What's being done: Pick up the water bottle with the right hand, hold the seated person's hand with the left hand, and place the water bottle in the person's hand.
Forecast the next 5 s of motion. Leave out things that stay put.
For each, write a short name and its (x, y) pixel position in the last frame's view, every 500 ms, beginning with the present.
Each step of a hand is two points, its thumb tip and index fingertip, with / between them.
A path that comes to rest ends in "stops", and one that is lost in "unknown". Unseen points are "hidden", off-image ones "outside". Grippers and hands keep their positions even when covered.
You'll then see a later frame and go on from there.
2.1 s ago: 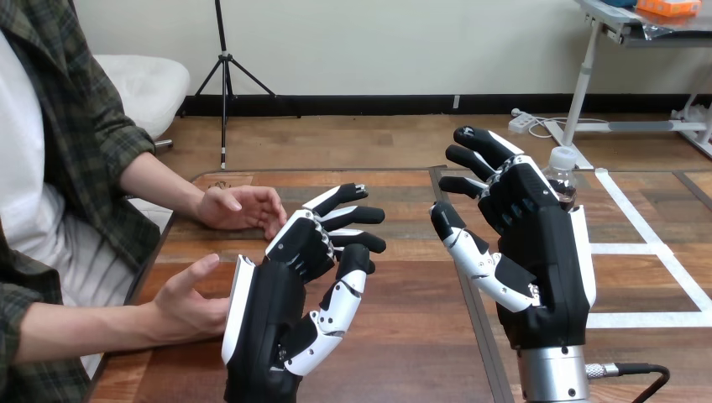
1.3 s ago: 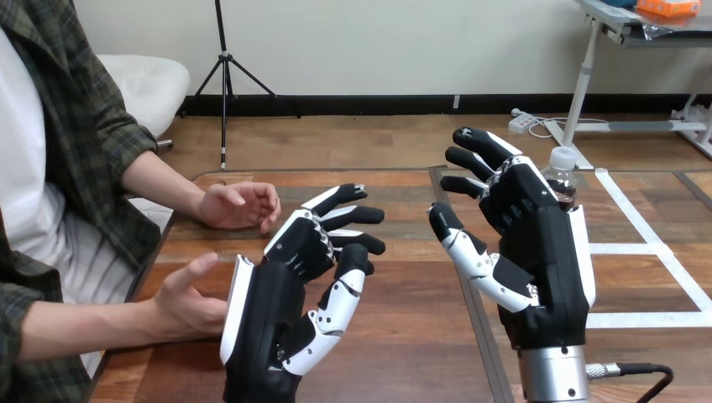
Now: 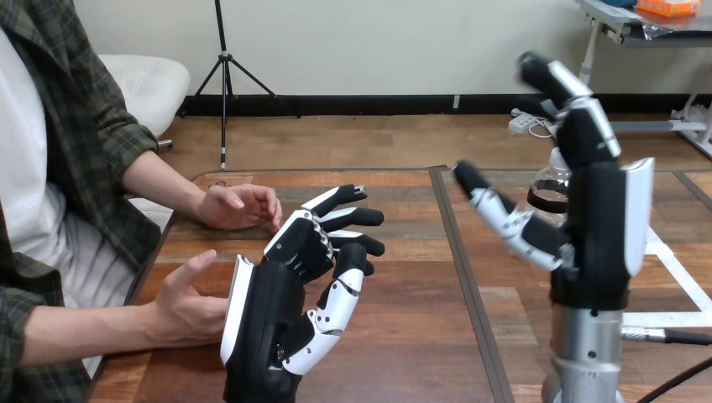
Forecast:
right robot hand: (461, 167)/(523, 59) (500, 145)/(574, 50) (513, 138)/(589, 49) (510, 140)/(583, 53) (511, 141)/(581, 60) (512, 143)/(581, 70) (511, 144)/(582, 77) (510, 145)/(581, 79) (512, 150)/(581, 86) (515, 155)/(581, 92) (514, 163)/(577, 99)
human hand on the right: (243, 205)/(277, 214) (241, 207)/(276, 216) (240, 209)/(275, 217) (240, 211)/(273, 218) (240, 212)/(272, 220) (240, 213)/(271, 221) (240, 214)/(269, 221) (239, 215)/(265, 222) (238, 216)/(263, 224) stops

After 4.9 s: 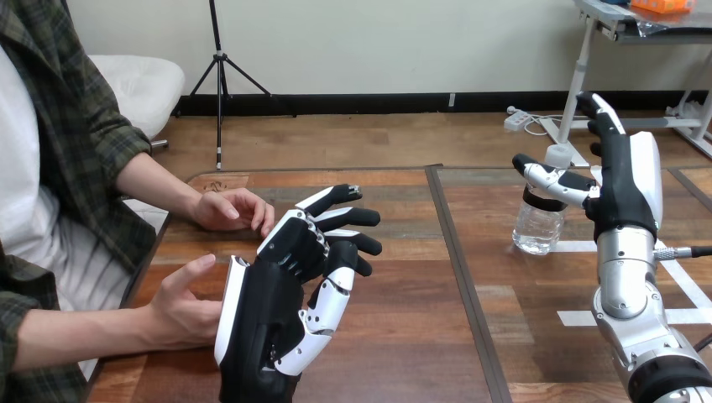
clear water bottle: (546, 205) (546, 205) (546, 205) (546, 205) (546, 205) (546, 205) (546, 206) (546, 210) (551, 223) (552, 229) (554, 236)
right robot hand: (516, 160)/(580, 97) (506, 176)/(564, 109) (498, 180)/(552, 112) (499, 188)/(544, 119) (499, 202)/(535, 132) (499, 208)/(528, 140) (501, 204)/(525, 141) (507, 195)/(527, 145) (512, 197)/(530, 161) (508, 198)/(526, 165) (505, 198)/(523, 168)

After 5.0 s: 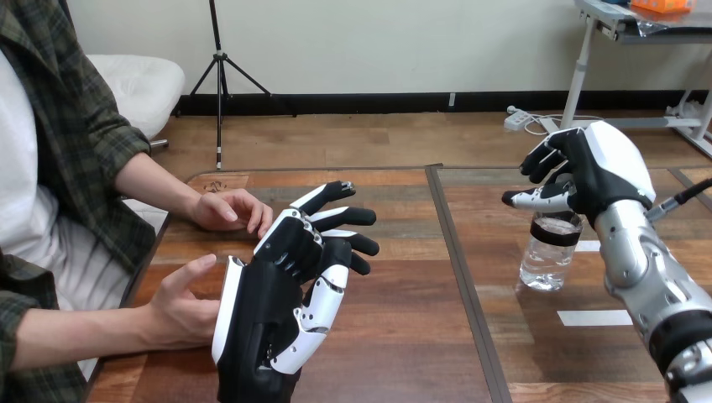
clear water bottle: (554, 236) (551, 238) (550, 238) (548, 239) (540, 241) (538, 242) stops
right robot hand: (505, 198)/(523, 168) (499, 199)/(516, 164) (497, 200)/(519, 154) (493, 199)/(533, 135) (487, 196)/(547, 128) (489, 199)/(553, 134) (491, 208)/(557, 146) (494, 217)/(562, 159) (499, 237)/(567, 189) (499, 248)/(569, 208) (495, 244)/(563, 212)

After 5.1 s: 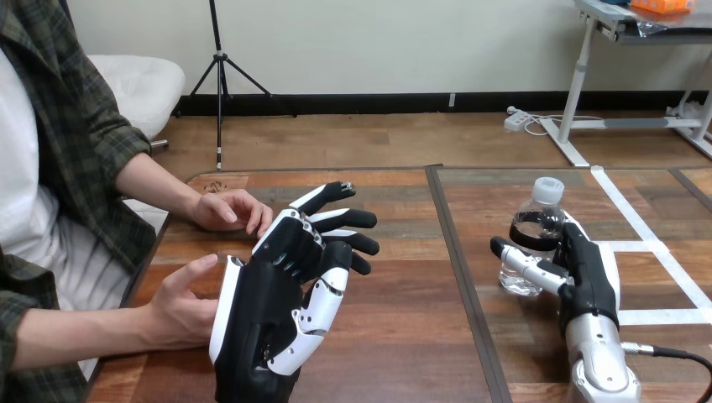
clear water bottle: (534, 239) (531, 238) (529, 238) (527, 238) (525, 241) (522, 244) (520, 243) (518, 239) (510, 222) (502, 204) (490, 195)
left robot hand: (339, 243)/(354, 188) (338, 243)/(353, 188) (334, 242)/(348, 188) (329, 242)/(344, 187) (329, 242)/(343, 187) (328, 242)/(343, 187) (328, 242)/(343, 187) (328, 242)/(343, 187) (327, 241)/(341, 186) stops
right robot hand: (494, 243)/(562, 213) (492, 236)/(557, 212) (496, 232)/(546, 214) (501, 227)/(535, 216) (498, 225)/(531, 218) (495, 224)/(527, 219) (493, 223)/(525, 217) (491, 220)/(523, 214) (482, 208)/(516, 192) (473, 195)/(510, 170) (460, 189)/(500, 157)

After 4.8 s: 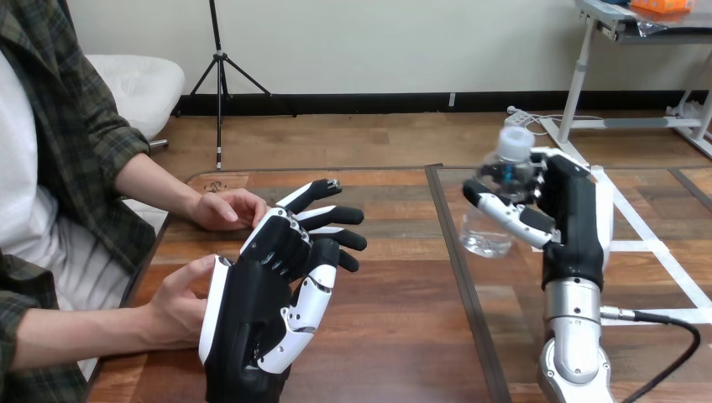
clear water bottle: (497, 194) (480, 196) (463, 204) (457, 217) (457, 224) (456, 222) (455, 216) stops
left robot hand: (326, 240)/(339, 185) (326, 240)/(333, 181) (333, 252)/(329, 179) (325, 296)/(304, 195) (289, 339)/(264, 221) (246, 351)/(232, 236) (225, 351)/(211, 238) (211, 348)/(194, 237) (191, 363)/(175, 255) (191, 399)/(180, 294) (188, 396)/(180, 289)
right robot hand: (467, 187)/(506, 157) (448, 193)/(491, 157) (432, 203)/(476, 162) (426, 217)/(468, 173) (425, 223)/(467, 181) (423, 220)/(467, 179) (422, 215)/(465, 172) stops
human hand on the left: (217, 258)/(258, 282) (217, 258)/(259, 280) (217, 259)/(260, 278) (220, 260)/(261, 278) (226, 261)/(263, 278) (232, 263)/(264, 278) (236, 266)/(265, 278) (239, 268)/(265, 278) stops

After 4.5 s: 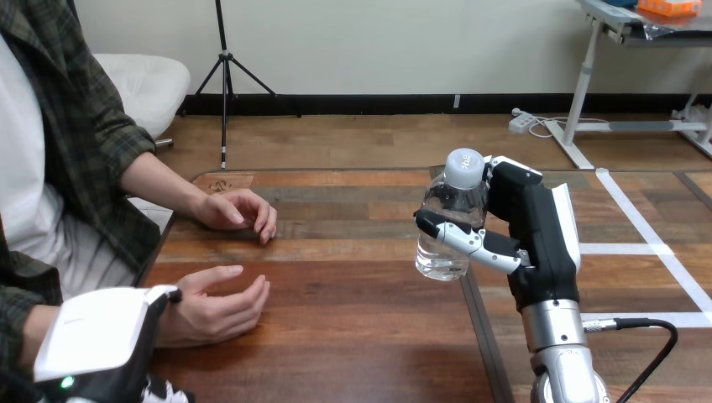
left robot hand: (191, 399)/(180, 294) (188, 396)/(180, 289) (185, 393)/(179, 285) (186, 387)/(178, 278) (187, 383)/(173, 273) (186, 378)/(162, 271) (168, 368)/(142, 283) (161, 361)/(138, 289) (157, 352)/(136, 285) (155, 346)/(135, 280) (156, 344)/(137, 278)
human hand on the left: (240, 269)/(264, 277) (242, 269)/(261, 275) (243, 269)/(258, 273) (246, 270)/(258, 274) (251, 279)/(263, 279) (251, 280)/(263, 281) (250, 279)/(263, 281) (249, 279)/(260, 279) (245, 273)/(255, 274) (245, 264)/(253, 265) (244, 259)/(253, 259)

